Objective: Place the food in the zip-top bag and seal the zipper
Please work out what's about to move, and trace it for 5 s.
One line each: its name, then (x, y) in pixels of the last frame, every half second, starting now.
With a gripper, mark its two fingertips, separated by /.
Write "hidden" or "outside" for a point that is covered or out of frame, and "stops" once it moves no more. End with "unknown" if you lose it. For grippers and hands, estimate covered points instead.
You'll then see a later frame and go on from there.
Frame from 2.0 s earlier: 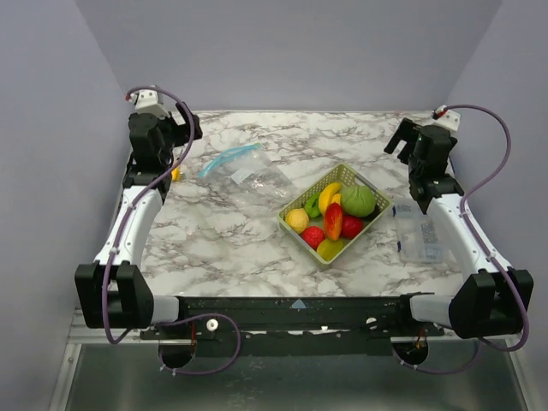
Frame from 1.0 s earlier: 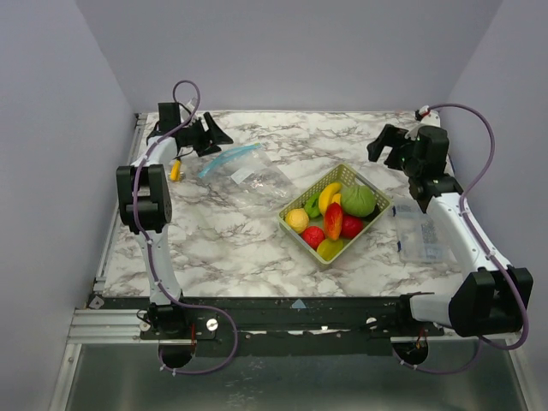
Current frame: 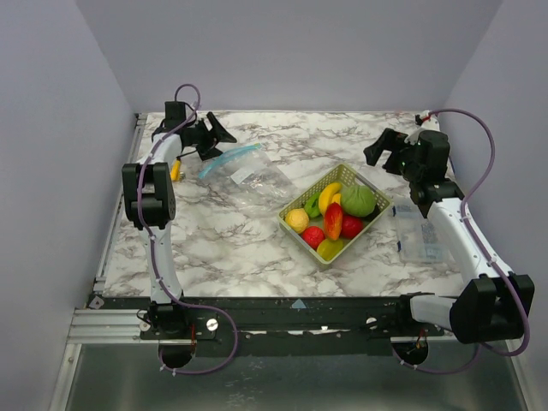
clear zip-top bag with blue zipper: (248, 177) (255, 181) (251, 163) (218, 137) (244, 173) (246, 173) (247, 173) (249, 174) (249, 174) (248, 176) (240, 196)
robot's left gripper: (222, 152)/(234, 140) (230, 162)/(235, 157) (234, 147)/(234, 147) (242, 123)/(242, 123) (258, 192)/(258, 192) (266, 188)/(266, 188) (267, 189)/(267, 189) (269, 190)/(269, 190) (269, 189)/(269, 189) (268, 189)/(269, 189) (252, 173)/(266, 177)
robot's right gripper: (367, 149)/(393, 156) (367, 151)/(393, 158) (366, 151)/(389, 164) (350, 149)/(365, 170) (310, 168)/(325, 188) (283, 175)/(296, 190) (282, 173)/(290, 184) (280, 172)/(283, 177) (277, 175)/(282, 181) (272, 182)/(272, 182) (273, 181)/(273, 181)

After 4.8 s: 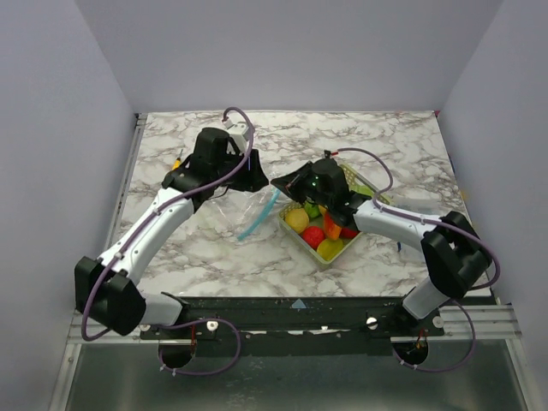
clear zip-top bag with blue zipper: (240, 197) (240, 193) (241, 193) (241, 192) (248, 182) (255, 176) (255, 179) (254, 180) (253, 181) (253, 182) (248, 180)
robot's left gripper: (257, 179)/(268, 181) (245, 189)/(266, 194) (240, 203)/(266, 208) (253, 213)/(254, 213) (251, 186)/(251, 186) (259, 193)/(259, 193) (255, 189)/(255, 189) (251, 178)/(263, 183) (266, 183)/(277, 190) (266, 185)/(277, 192) (261, 178)/(261, 178)
robot's right gripper: (273, 182)/(273, 182) (284, 184)/(285, 185) (294, 177)/(298, 180) (292, 181)/(297, 185) (285, 188)/(291, 192) (282, 190)/(286, 193) (284, 192)/(284, 192) (280, 189)/(280, 189) (278, 187)/(278, 187) stops

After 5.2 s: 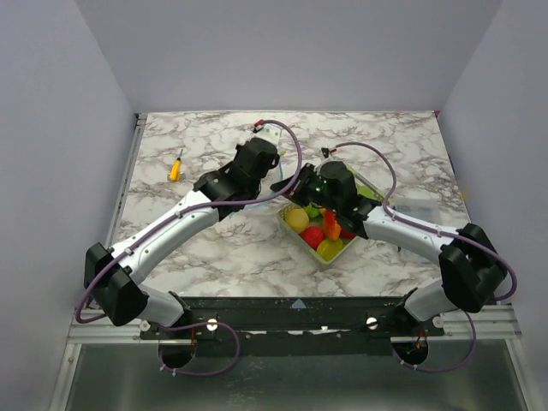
clear zip-top bag with blue zipper: (244, 178) (239, 180) (238, 182) (230, 182) (239, 178) (242, 170) (235, 178) (235, 185) stops
red-orange mango: (333, 221) (333, 221) (333, 221) (333, 221) (333, 221) (333, 221) (332, 222) (324, 217) (302, 199) (265, 200) (254, 196)
robot's left gripper: (244, 166)/(244, 166) (234, 178)/(234, 178) (240, 179)/(240, 179) (234, 177)/(234, 177) (241, 180)/(241, 180) (223, 167)/(223, 167) (230, 178)/(230, 178) (239, 184)/(239, 184) stops
robot's right gripper: (272, 187)/(272, 187) (268, 187)/(272, 188) (299, 196)/(317, 200) (308, 208)/(332, 211) (312, 209)/(337, 212) (316, 212)/(342, 216) (323, 218)/(347, 221) (328, 216)/(334, 217) (304, 197)/(310, 198) (259, 200)/(263, 200) (253, 192)/(257, 195)

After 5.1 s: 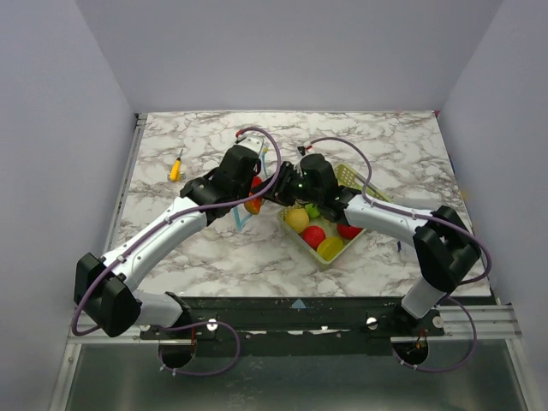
red-orange mango: (253, 195) (258, 182) hidden hidden hidden hidden hidden hidden hidden hidden hidden
round red fruit: (313, 237) (313, 237) (313, 237) (313, 237) (313, 237) (313, 237) (312, 237) (312, 237) (312, 237) (313, 234) (311, 219)
robot's right gripper: (254, 191)/(259, 194) (257, 178)/(263, 184) (254, 177)/(267, 187) (284, 186)/(301, 191) (305, 224)/(329, 228) (304, 233)/(327, 236) (307, 232)/(323, 234) (313, 222)/(318, 223) (304, 233)/(322, 235) (306, 230)/(321, 231) (312, 209)/(325, 211)

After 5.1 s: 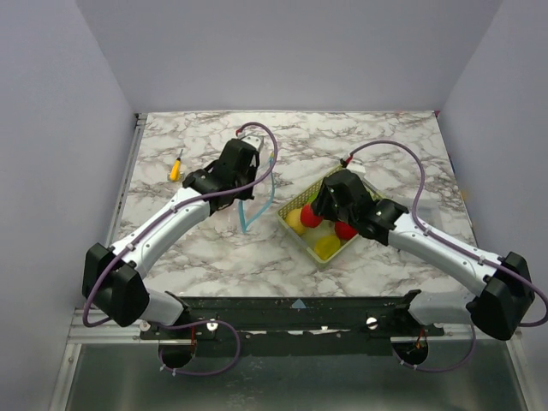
round red fruit: (311, 216) (320, 229) (320, 230) (316, 223) (310, 210) (272, 185) (262, 185) (251, 192) (242, 196) stops
robot's right gripper: (313, 204)/(324, 206) (321, 219)/(325, 219) (313, 230)/(334, 228) (320, 227)/(325, 227) (313, 212)/(319, 212) (271, 186)/(276, 186) (268, 191)/(273, 191) (259, 186)/(271, 188) (277, 185)/(291, 187) (301, 216)/(325, 218) (292, 216)/(315, 228)

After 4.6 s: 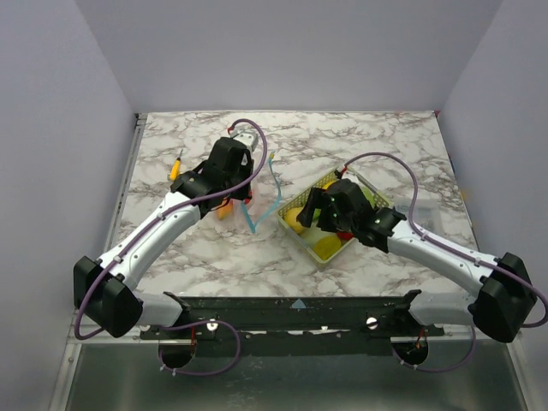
round yellow lemon: (295, 220) (298, 221) (297, 219) (301, 214) (296, 205) (276, 198) (262, 190) (251, 195) (239, 202) stops
robot's right gripper: (299, 216)/(324, 221) (291, 216)/(313, 228) (290, 216)/(305, 226) (299, 213)/(311, 220) (298, 211)/(309, 215) (273, 199)/(283, 201) (257, 193)/(270, 196) (256, 194)/(273, 197) (279, 199)/(299, 201) (310, 229)/(334, 229) (313, 241)/(335, 244)

